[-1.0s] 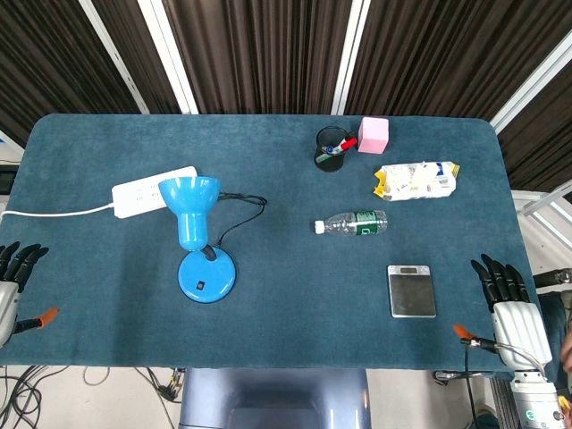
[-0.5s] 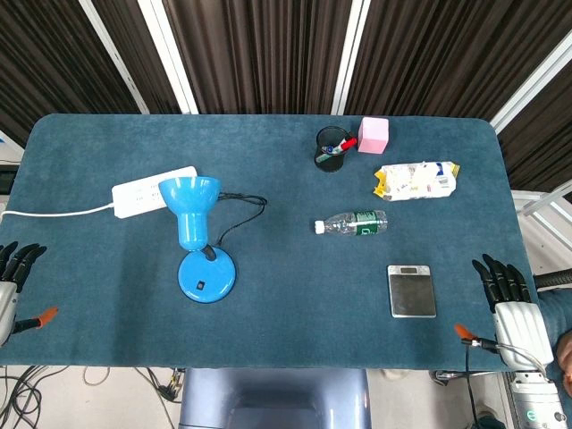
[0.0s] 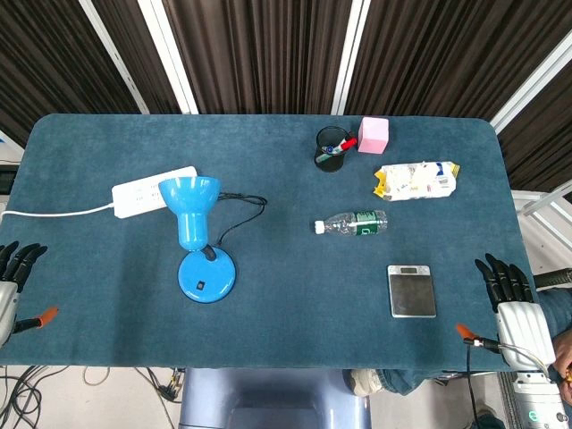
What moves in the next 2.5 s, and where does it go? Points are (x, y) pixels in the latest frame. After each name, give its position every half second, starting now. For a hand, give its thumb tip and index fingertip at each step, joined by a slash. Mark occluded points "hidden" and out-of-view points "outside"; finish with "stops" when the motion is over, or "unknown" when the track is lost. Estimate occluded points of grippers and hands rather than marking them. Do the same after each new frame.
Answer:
left robot hand: (57, 308)/(47, 248) (73, 301)/(67, 247) (133, 303)/(154, 269) (172, 314)/(194, 285) (181, 310)/(203, 283) (183, 312)/(205, 283)

